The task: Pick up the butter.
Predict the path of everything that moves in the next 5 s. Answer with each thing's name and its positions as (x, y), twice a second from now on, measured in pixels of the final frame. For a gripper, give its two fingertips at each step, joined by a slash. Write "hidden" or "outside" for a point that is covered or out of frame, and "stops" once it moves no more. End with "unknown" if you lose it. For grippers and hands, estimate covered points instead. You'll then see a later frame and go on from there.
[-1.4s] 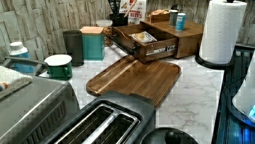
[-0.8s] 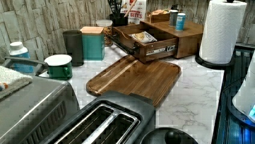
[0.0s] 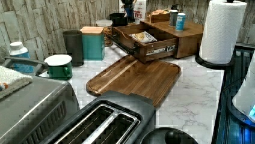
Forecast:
black robot gripper: (132, 22)/(129, 20) (143, 20)/(141, 18) (147, 21)/(148, 19) (138, 24)/(142, 22) (138, 28)/(141, 26) (149, 41)/(146, 37) (152, 48)/(150, 43) (153, 51)/(154, 46) (153, 51)/(155, 47) (153, 49)/(153, 47) (152, 46)/(152, 43)

